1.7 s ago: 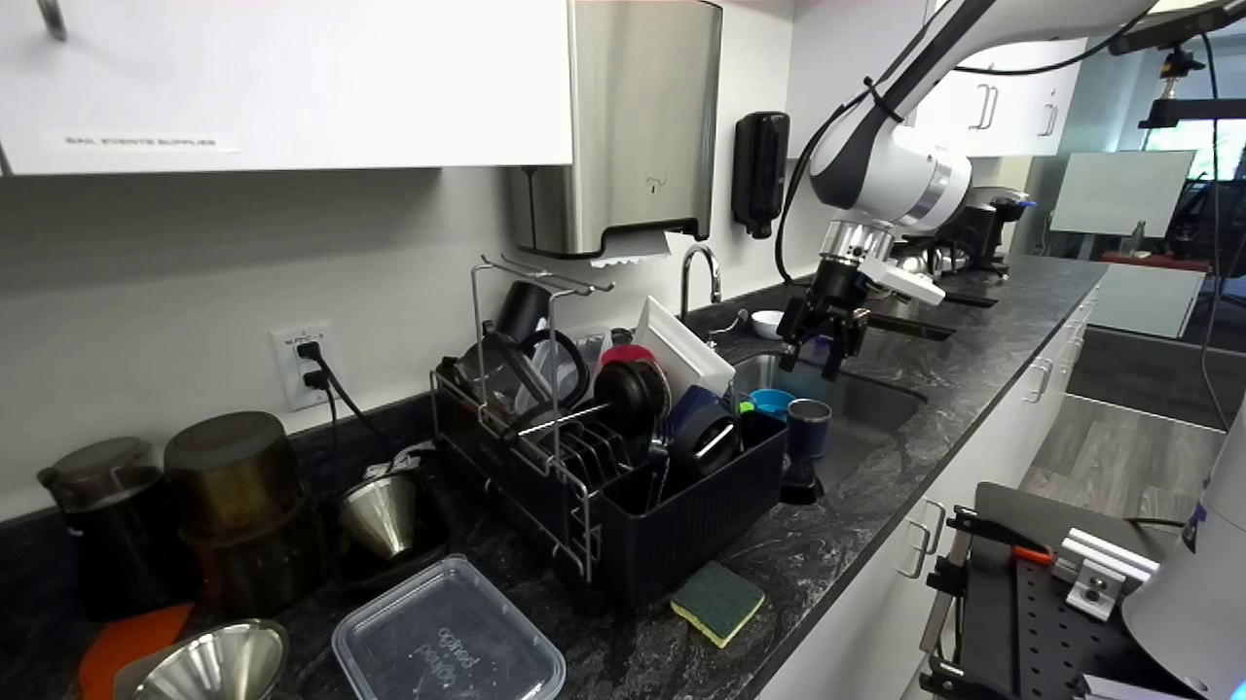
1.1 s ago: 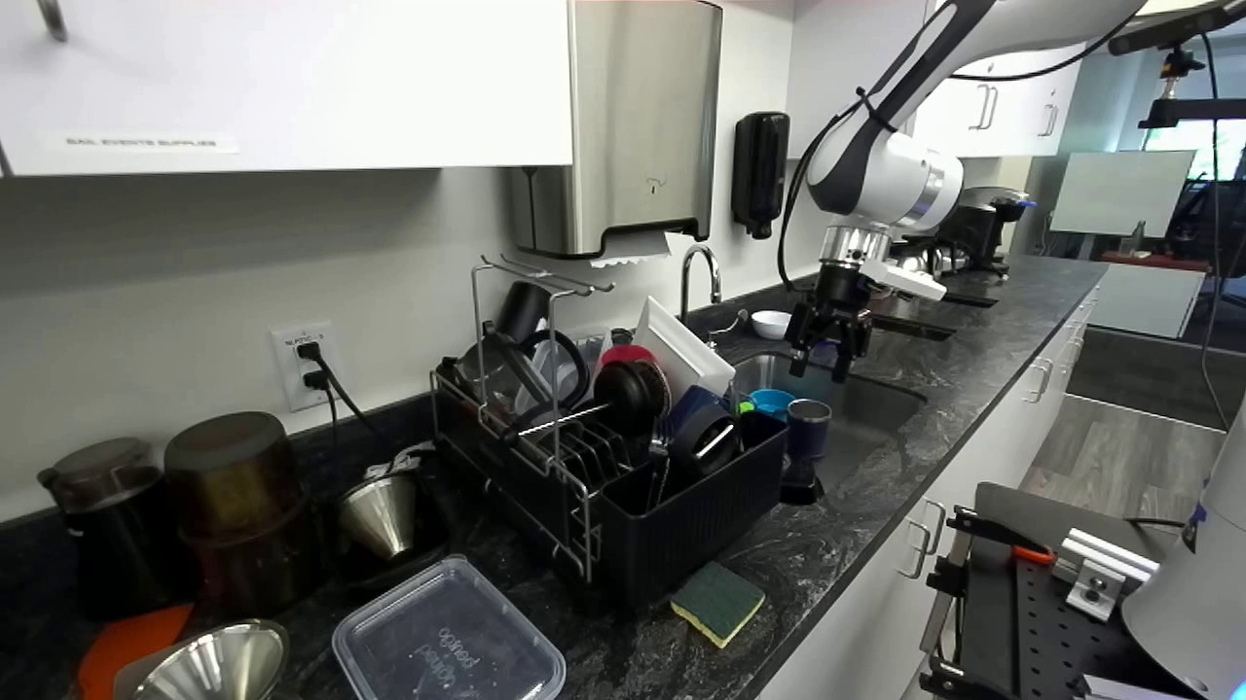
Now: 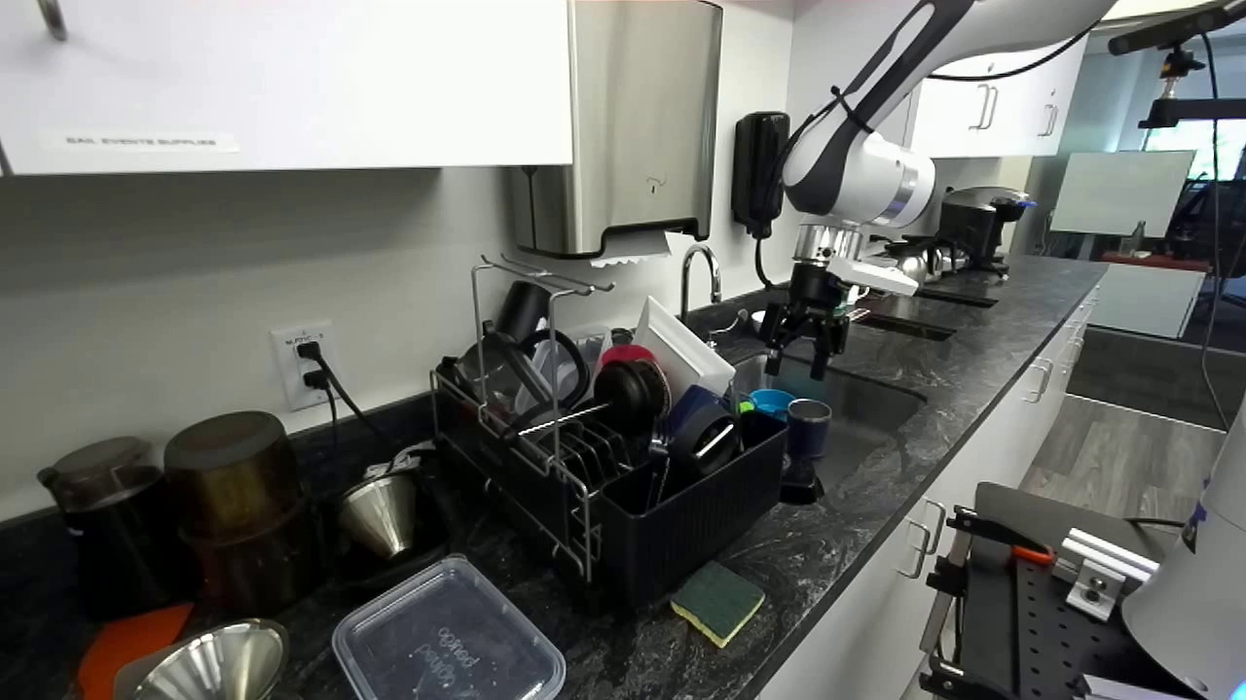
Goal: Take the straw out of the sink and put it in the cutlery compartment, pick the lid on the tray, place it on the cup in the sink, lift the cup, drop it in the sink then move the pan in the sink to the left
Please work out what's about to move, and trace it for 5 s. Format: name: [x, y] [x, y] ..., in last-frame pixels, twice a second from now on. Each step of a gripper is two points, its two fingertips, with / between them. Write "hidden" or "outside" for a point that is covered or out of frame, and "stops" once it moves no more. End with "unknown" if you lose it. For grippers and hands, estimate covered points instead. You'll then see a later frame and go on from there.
gripper: [814, 379]/[773, 376] [803, 370]/[763, 371] [814, 389]/[776, 400] [809, 402]/[774, 421] [798, 406]/[766, 429] [802, 406]/[773, 430] [817, 406]/[794, 429] [818, 398]/[795, 412] [799, 392]/[772, 397] [786, 410]/[759, 412] [795, 421]/[767, 421]

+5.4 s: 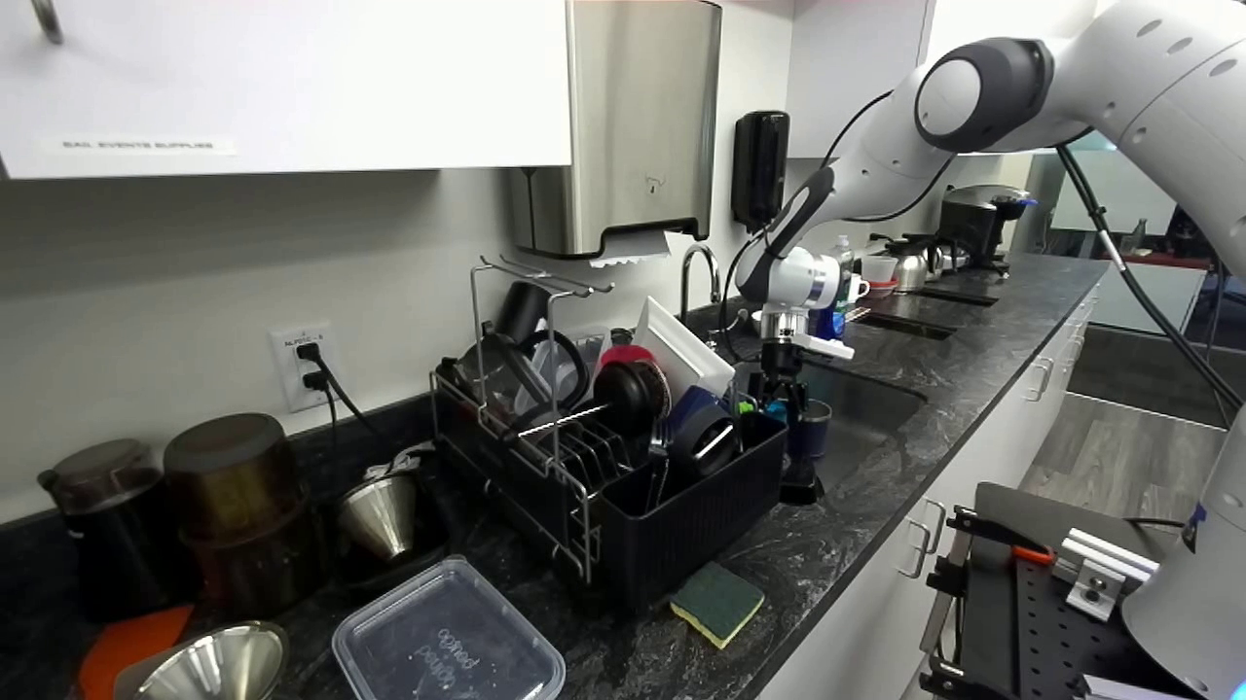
clear round tumbler lid: [796, 473] [796, 473] [796, 473] [796, 473] [796, 473] [796, 473] [793, 473] [788, 472] [786, 469] [786, 456] [785, 436]
gripper: [791, 434]/[763, 432] [791, 438]/[763, 436] [791, 438]/[763, 436] [789, 434]/[762, 432] [793, 439]/[767, 437] [785, 450]/[762, 448] [783, 453]/[766, 451] [777, 457]/[771, 456] [774, 456]/[772, 456] [777, 444]/[776, 443] [789, 429]/[788, 429]

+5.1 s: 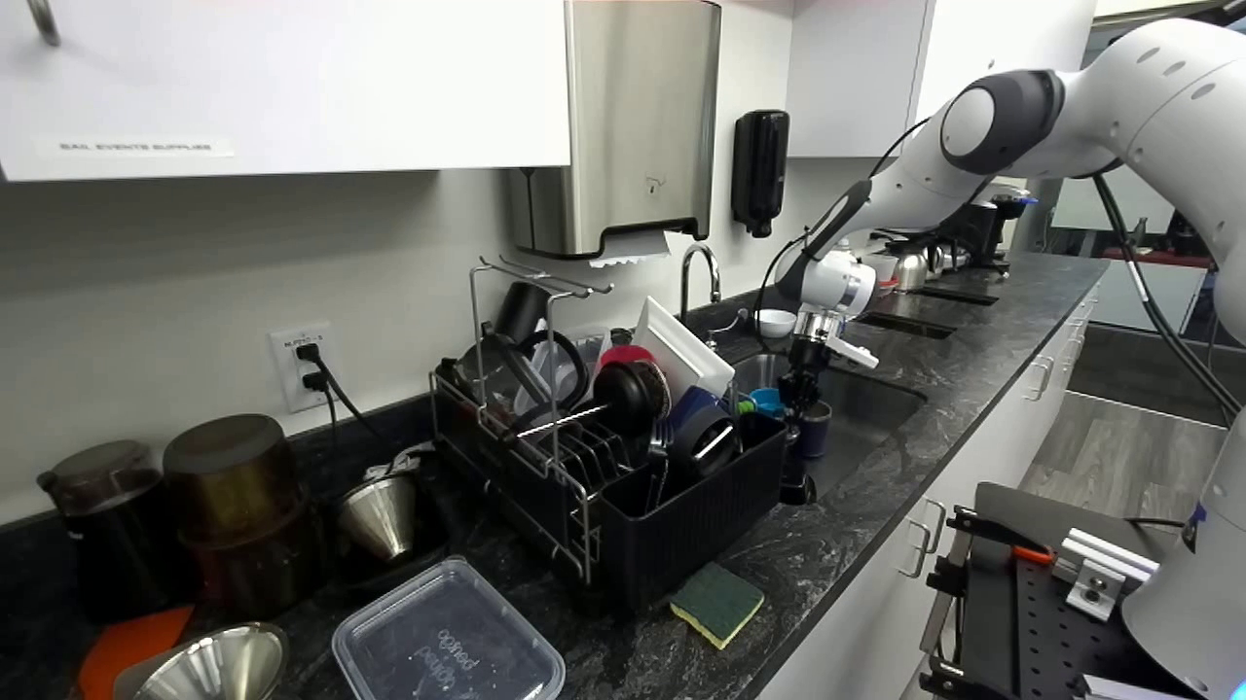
clear round tumbler lid: [785, 434] [792, 420] [797, 408] [800, 397] [802, 393] [802, 393] [814, 395] [821, 395] [818, 394] stops
gripper: [791, 428]/[789, 428] [804, 423]/[802, 423] [813, 410]/[811, 410] [816, 399]/[814, 399] [817, 397]/[815, 396] [817, 397]/[815, 396] [830, 398]/[828, 398] [839, 398]/[837, 397] [834, 391]/[832, 390] [831, 391]/[829, 390] [825, 396]/[822, 395]

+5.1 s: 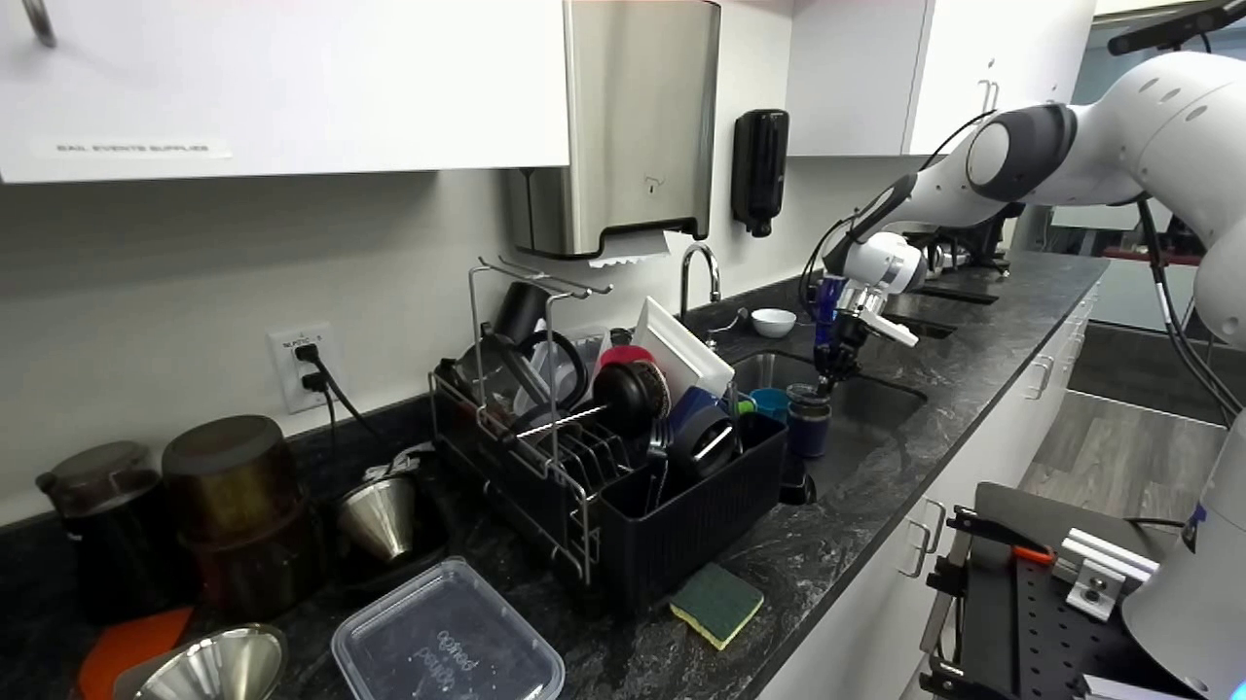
gripper: [825, 396]/[822, 396] [827, 397]/[825, 396] [827, 402]/[825, 401] [827, 402]/[825, 402] [827, 402]/[825, 402] [828, 403]/[824, 401] [838, 403]/[819, 397] [847, 390]/[818, 382] [847, 366]/[817, 360] [837, 364]/[806, 361] [835, 367]/[807, 367]

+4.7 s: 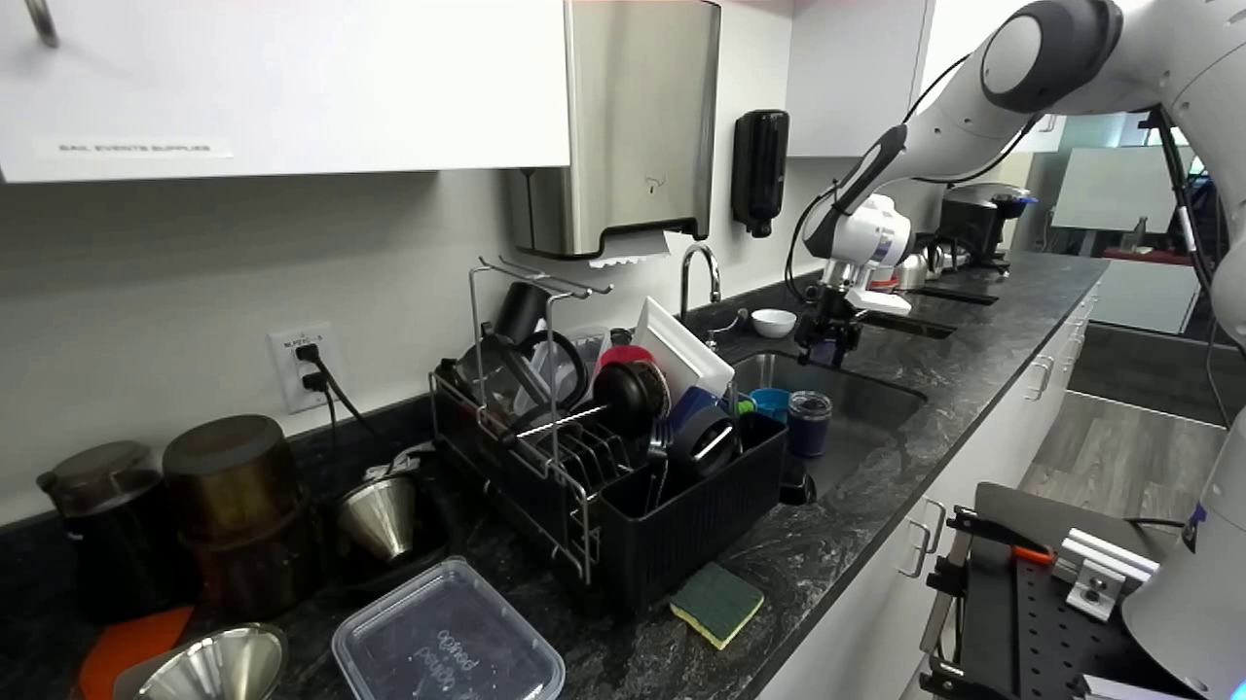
gripper: [834, 367]/[804, 366] [836, 367]/[808, 367] [836, 365]/[808, 366] [825, 361]/[806, 367] [807, 364]/[802, 366] [806, 371]/[806, 371] [809, 379]/[808, 379] [808, 388]/[808, 388] [806, 396]/[806, 396] stops

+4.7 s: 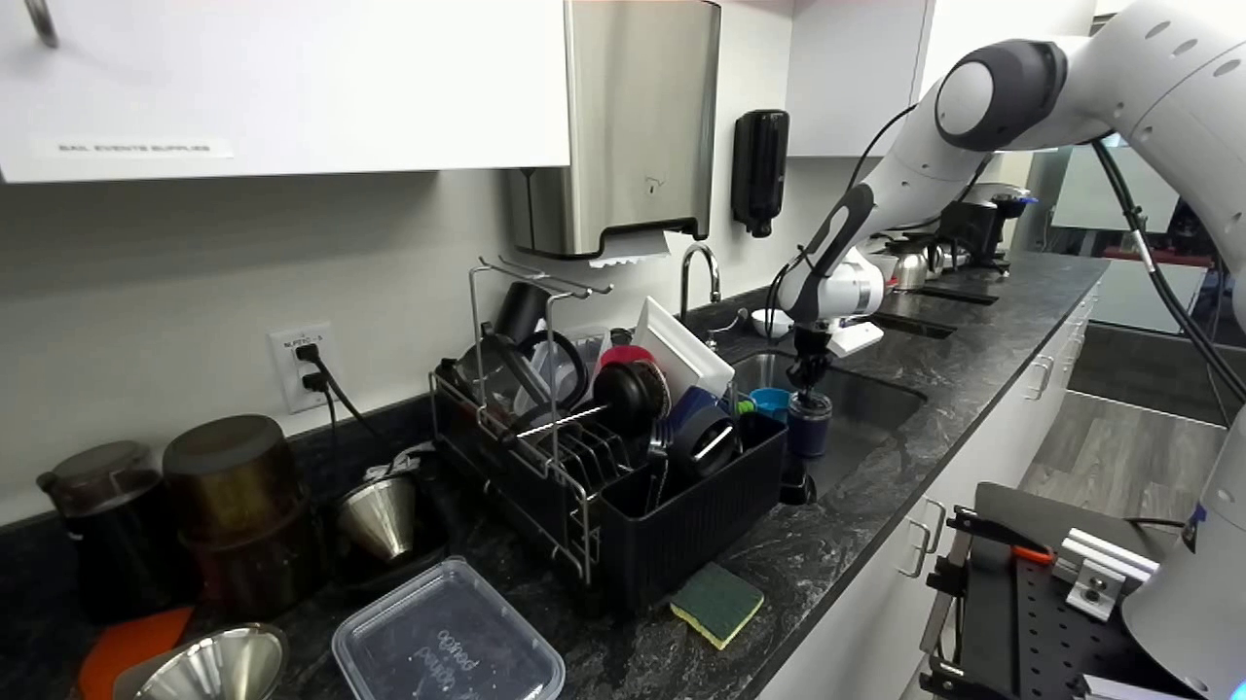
gripper: [803, 400]/[803, 400] [801, 399]/[800, 399] [800, 399]/[799, 399] [798, 399]/[797, 399] [797, 399]/[797, 399] [798, 397]/[798, 397] [818, 395]/[817, 395] [823, 388]/[823, 389] [826, 379]/[826, 379] [818, 388]/[818, 388] [817, 399]/[817, 399]

